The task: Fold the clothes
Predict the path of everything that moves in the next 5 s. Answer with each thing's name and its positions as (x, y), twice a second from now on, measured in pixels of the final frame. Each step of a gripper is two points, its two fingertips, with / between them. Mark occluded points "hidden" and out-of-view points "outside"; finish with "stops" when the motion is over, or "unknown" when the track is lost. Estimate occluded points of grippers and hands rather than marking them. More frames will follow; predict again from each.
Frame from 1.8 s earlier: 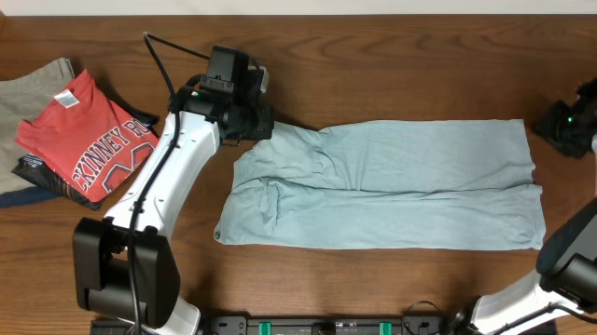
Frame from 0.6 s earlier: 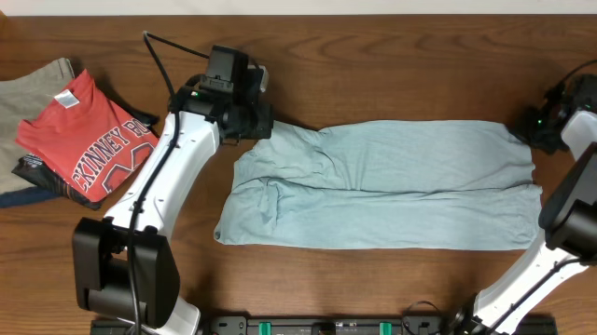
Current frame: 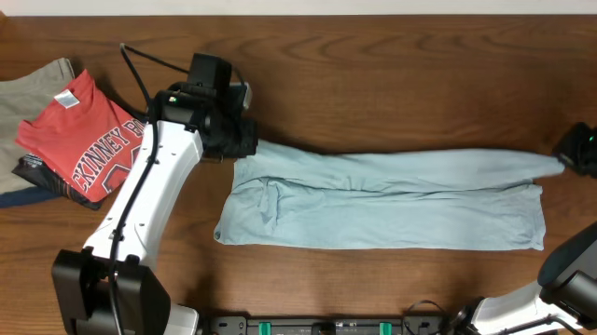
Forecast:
light blue shirt: (383, 199) (382, 209) (378, 215) (373, 215) (372, 215) (370, 215) (370, 214) (360, 213) (339, 214) (334, 214) (334, 214)
robot's left gripper: (248, 146)/(249, 146) (231, 169)/(233, 169) (226, 193)/(227, 193) (216, 197)/(236, 194) (214, 189)/(241, 186) stops
robot's right gripper: (564, 161)/(564, 161) (569, 187)/(569, 187) (568, 195)/(574, 200) (564, 196)/(578, 207) (530, 200)/(555, 218) (512, 212)/(533, 226) (523, 216)/(523, 217) (478, 189)/(478, 189) (413, 198)/(413, 198) (384, 205)/(387, 205) (366, 205)/(390, 206)

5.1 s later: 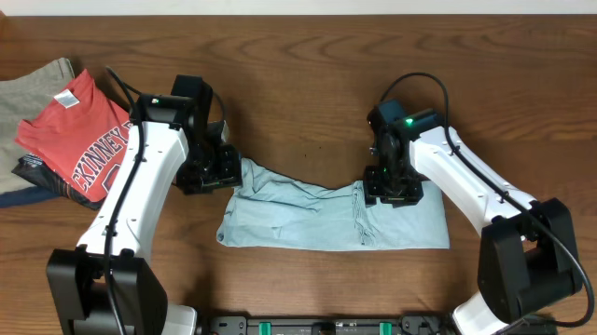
light blue shirt: (334, 214) (334, 214) (334, 214) (335, 214) (269, 193) (284, 197) (290, 199) (293, 199) (297, 198) (301, 197) (305, 196)
robot's left gripper: (214, 189)/(241, 185) (211, 195)/(248, 190) (224, 210)/(260, 206) (249, 209)/(250, 209) (185, 163)/(186, 163) (256, 169)/(257, 169) (326, 196)/(327, 197) (301, 188)/(302, 188) (269, 162)/(270, 162) (298, 174)/(299, 175) (325, 186)/(354, 191)
robot's right gripper: (367, 205)/(391, 206) (372, 200)/(395, 200) (372, 199)/(395, 199) (379, 201)/(397, 201) (437, 193)/(456, 197) (447, 193)/(466, 197) (447, 193)/(466, 197) (439, 192)/(459, 195) stops

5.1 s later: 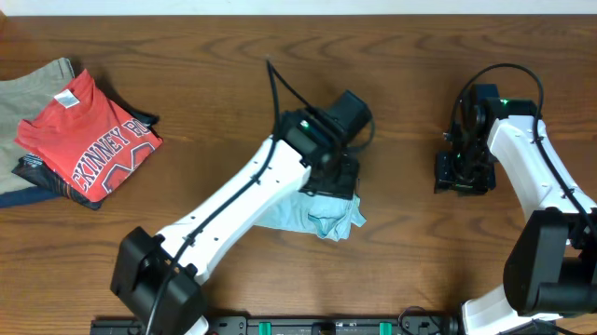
light blue shirt: (305, 196) (305, 196) (305, 196) (307, 197) (315, 193) (337, 173) (337, 173) (329, 167) (327, 168) stops
robot's left gripper: (318, 184)/(347, 189) (224, 151)/(257, 145) (242, 167)/(272, 164) (249, 181)/(277, 180) (247, 202)/(274, 194) (255, 170)/(280, 164) (267, 160)/(292, 163) (289, 173)/(293, 174) (288, 188)/(289, 188) (281, 183)/(290, 182) (279, 182)/(288, 182)
robot's right gripper: (435, 191)/(455, 194) (376, 173)/(391, 172) (316, 173)/(322, 171) (323, 199)/(325, 198) (336, 186)/(340, 185) (358, 142)/(365, 140) (348, 172)/(360, 169) (343, 202)/(353, 200) (382, 168)/(398, 166) (348, 181)/(362, 179) (329, 205)/(330, 205)

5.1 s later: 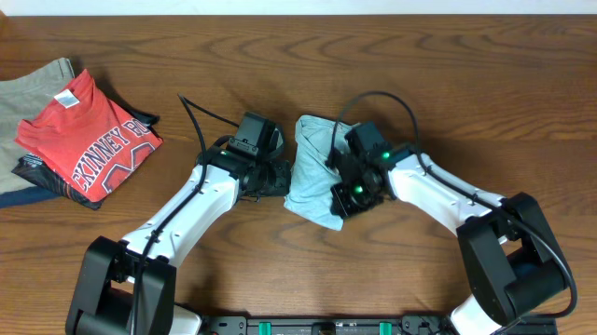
light blue shirt: (326, 170) (326, 170) (327, 170) (314, 161) (279, 138) (204, 128) (102, 127) (82, 129) (81, 131) (79, 131) (68, 135)
robot's left gripper: (278, 182)/(289, 182) (274, 177)/(297, 177) (284, 147)/(317, 149) (303, 146)/(322, 147) (304, 140)/(305, 140) (148, 81)/(149, 80) (60, 108)/(61, 107) (13, 146)/(32, 108) outside/(10, 64) (107, 117)/(132, 90) (74, 170)/(90, 135)
robot's right gripper: (333, 213)/(334, 212) (376, 207)/(376, 207) (398, 192)/(403, 192) (406, 197)/(413, 197) (406, 198)/(413, 197) (406, 198)/(413, 197) (406, 197)/(413, 197) (405, 197)/(414, 197) stops

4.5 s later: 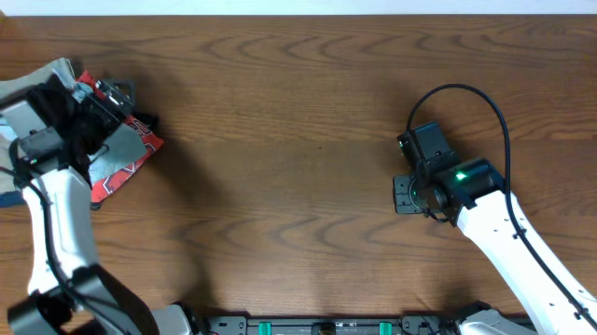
light blue shirt: (79, 131) (68, 135) (58, 138) (52, 139) stops
black patterned garment: (84, 151) (82, 146) (79, 141) stops
folded khaki garment: (39, 125) (36, 121) (33, 117) stops
robot's left gripper: (107, 117)/(132, 90) (74, 170)/(90, 135) (70, 119)/(82, 97) (156, 60)/(169, 52) (233, 146)/(273, 141) (190, 221)/(236, 220) (174, 205)/(224, 198) (132, 222)/(189, 215) stops
robot's right gripper: (405, 197)/(417, 196) (406, 200)/(418, 199) (406, 200)/(418, 199) (396, 179)/(424, 182) (407, 177)/(446, 186) (420, 197)/(466, 207) (430, 189)/(479, 198) (458, 189)/(513, 197) (456, 198)/(512, 207) (458, 203)/(514, 211) (461, 206)/(519, 209)

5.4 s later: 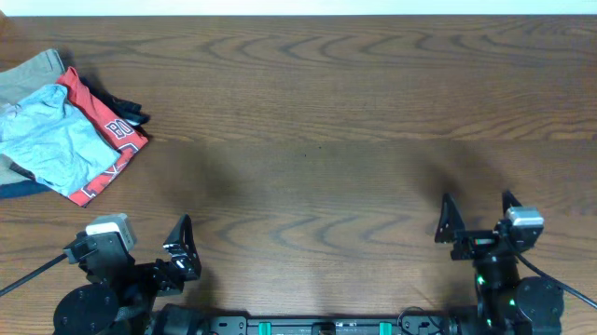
robot's left gripper: (131, 225)/(187, 217) (131, 225)/(187, 217) (131, 225)/(187, 217) (131, 225)/(187, 217) (131, 225)/(187, 217) (131, 225)/(187, 217) (131, 225)/(187, 217) (131, 225)/(187, 217) (115, 244)/(170, 225) (135, 227)/(182, 209) (133, 189)/(181, 177)
robot's right gripper: (445, 193)/(499, 191) (430, 184)/(481, 179) (424, 191)/(474, 184) stops

